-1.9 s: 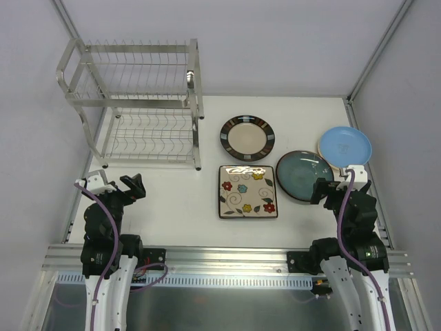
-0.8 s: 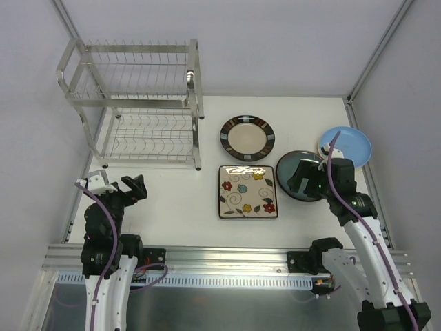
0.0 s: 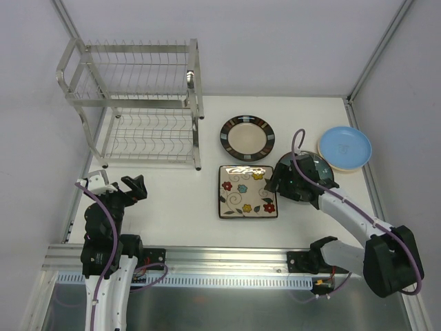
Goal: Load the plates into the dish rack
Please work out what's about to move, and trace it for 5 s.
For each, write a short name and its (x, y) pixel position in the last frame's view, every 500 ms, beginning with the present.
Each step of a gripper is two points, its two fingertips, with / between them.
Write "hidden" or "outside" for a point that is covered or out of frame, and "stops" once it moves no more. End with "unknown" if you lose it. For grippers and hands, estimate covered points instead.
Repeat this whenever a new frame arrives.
square floral plate: (248, 191) (246, 191) (242, 190) (241, 190) (240, 190) (240, 190) (238, 190) (236, 190) (233, 190) (227, 188) (224, 185)
robot's left gripper: (116, 182)/(141, 175) (116, 182)/(141, 175) (116, 183)/(141, 176) (116, 183)/(141, 176) (116, 183)/(141, 176) (116, 183)/(141, 176) (119, 182)/(144, 177) (142, 183)/(162, 181) (164, 194)/(180, 188) (174, 199)/(191, 194) (182, 199)/(200, 192)
robot's right gripper: (265, 188)/(280, 193) (267, 191)/(274, 193) (271, 192)/(271, 192) (270, 188)/(273, 190) (266, 191)/(271, 192) (264, 190)/(269, 192) (262, 194)/(267, 195) (260, 195)/(266, 196) (254, 195)/(261, 197) (252, 194)/(255, 195) (248, 193)/(250, 194)

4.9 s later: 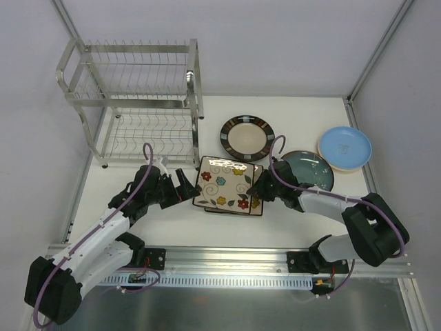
square floral plate: (224, 185) (224, 185) (224, 185) (225, 185) (227, 185) (224, 183) (224, 184) (225, 184) (228, 184) (231, 179) (241, 182)
square floral plate: (234, 189) (234, 189) (234, 189) (235, 189) (240, 193) (243, 194) stops
robot's left gripper: (182, 199)/(199, 192) (186, 197)/(203, 189) (193, 194)/(208, 187) (202, 189)/(204, 188) (205, 184)/(205, 184) (203, 186)/(203, 185) (201, 184)/(201, 184) (201, 186)/(202, 186) (203, 186)/(204, 186) (205, 187)/(205, 186) (209, 188)/(212, 183)
robot's right gripper: (248, 193)/(251, 194) (248, 193)/(251, 194) (249, 194)/(251, 195) (250, 194)/(252, 195) (251, 195)/(265, 200) (256, 198)/(272, 203) (249, 196)/(264, 203) (242, 193)/(255, 200) (240, 187)/(248, 193) (250, 179)/(251, 180) (260, 178)/(260, 178)

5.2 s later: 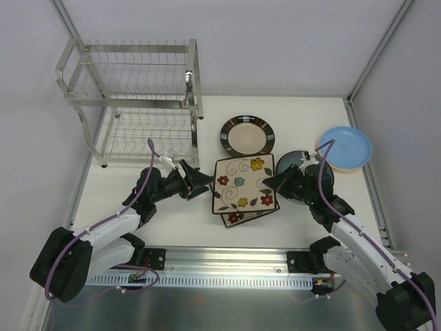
square floral plate: (245, 183) (249, 189) (252, 177) (252, 171) (250, 167) (249, 163) (248, 163) (244, 169) (238, 167) (237, 142) (235, 90)
robot's left gripper: (209, 187)/(214, 178) (213, 176)/(219, 167) (216, 170)/(222, 162) (219, 169)/(226, 161) (225, 172)/(230, 165) (229, 170)/(231, 166) (229, 166)/(229, 165) (226, 168)/(226, 168) (220, 168)/(221, 168) (216, 141)/(217, 141) (212, 88)/(213, 89)
robot's right gripper: (264, 181)/(265, 181) (269, 183)/(270, 183) (274, 173)/(274, 173) (275, 168)/(275, 168) (273, 164)/(274, 164) (271, 161)/(272, 161) (271, 161)/(271, 161) (268, 164)/(273, 168) (271, 165)/(287, 170) (290, 165)/(312, 168) (303, 167)/(328, 171)

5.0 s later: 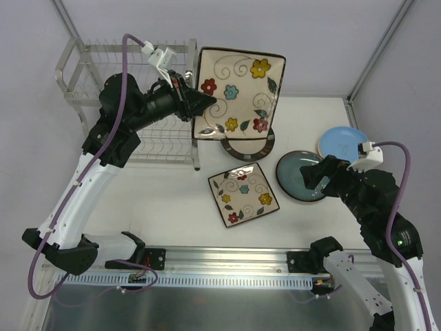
square floral plate: (238, 94) (204, 42) (159, 23) (102, 14) (76, 21) (65, 27) (58, 32) (64, 39) (67, 43) (67, 48) (66, 50)
robot's left gripper: (214, 95)/(215, 96) (183, 49)/(185, 49) (141, 28)/(143, 29) (87, 15)/(89, 15) (63, 30)/(65, 30) (40, 33)/(42, 33) (48, 37)/(50, 37) (53, 44)/(55, 44) (57, 49)/(59, 49) (57, 55)/(60, 55) (58, 59)/(60, 59)
robot's right gripper: (303, 167)/(327, 171) (300, 167)/(324, 170) (279, 159)/(303, 158) (275, 158)/(297, 155) (271, 158)/(292, 155) stops

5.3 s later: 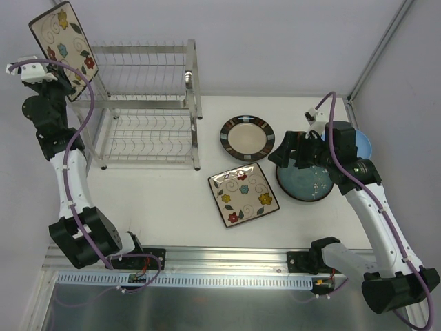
square floral plate: (64, 51) (62, 49) (60, 42) (62, 37) (66, 37) (69, 40) (70, 43) (72, 46) (70, 46) (69, 46) (66, 47)
robot's left gripper: (56, 60)/(58, 60) (54, 57)/(56, 56) (51, 47)/(53, 47) (51, 41)/(54, 40) (57, 40)/(59, 40) (60, 45)/(63, 45) (65, 55)/(70, 54) (65, 57)/(70, 56) (66, 57)/(69, 56) (64, 59)/(67, 59) (60, 63)/(65, 62)

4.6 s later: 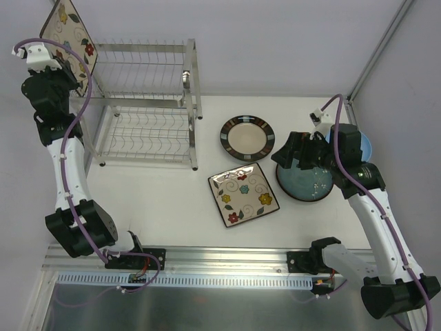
square floral plate: (243, 194) (243, 194) (243, 194) (243, 194) (243, 194) (243, 194) (243, 194) (237, 194) (227, 194) (222, 192) (213, 190)
robot's left gripper: (63, 60)/(67, 59) (59, 64)/(65, 62) (56, 65)/(75, 60) (48, 67)/(78, 59) (54, 91)/(84, 79) (105, 143)/(132, 136) (135, 175)/(158, 171) (146, 184)/(167, 181) (152, 186)/(172, 185) (156, 187)/(176, 187) (158, 189)/(178, 189)
robot's right gripper: (273, 156)/(293, 155) (273, 156)/(294, 155) (273, 156)/(294, 155) (274, 156)/(295, 154) (275, 159)/(296, 159) (260, 177)/(280, 180) (258, 191)/(278, 195) (245, 189)/(265, 193) (236, 196)/(253, 200) (233, 192)/(247, 198) (228, 184)/(238, 189)

